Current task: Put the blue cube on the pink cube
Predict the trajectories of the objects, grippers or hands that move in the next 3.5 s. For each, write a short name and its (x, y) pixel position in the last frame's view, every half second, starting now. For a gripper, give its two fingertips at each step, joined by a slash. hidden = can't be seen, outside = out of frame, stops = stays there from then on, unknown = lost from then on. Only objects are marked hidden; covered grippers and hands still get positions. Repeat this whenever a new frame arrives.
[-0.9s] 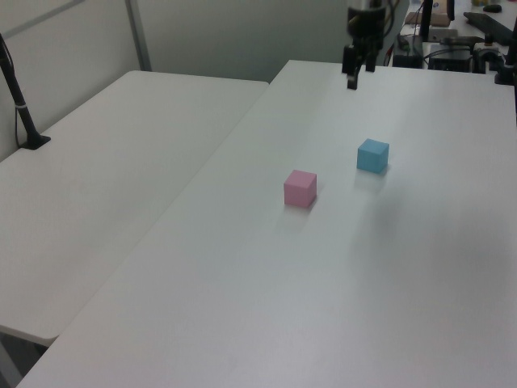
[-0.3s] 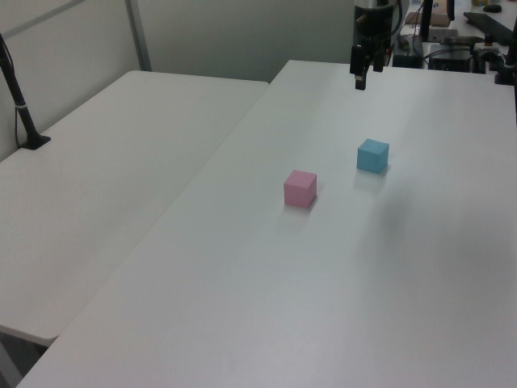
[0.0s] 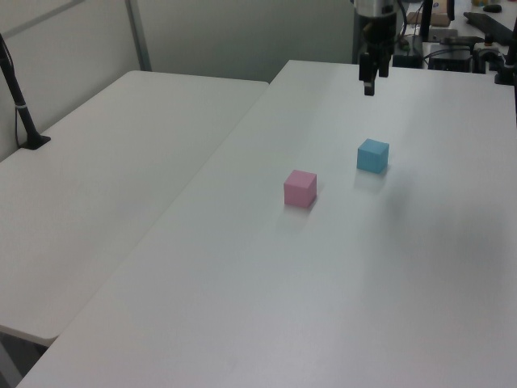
blue cube: (372, 156) (372, 156) (372, 156) (363, 144) (343, 122) (316, 153) (302, 163) (299, 165)
gripper: (384, 80)/(371, 97) (387, 121)/(374, 138) (386, 142)/(373, 159) (378, 152)/(367, 165) (347, 117)/(337, 127) (319, 149)/(313, 162) (304, 160)/(296, 171) (303, 162)/(293, 172)

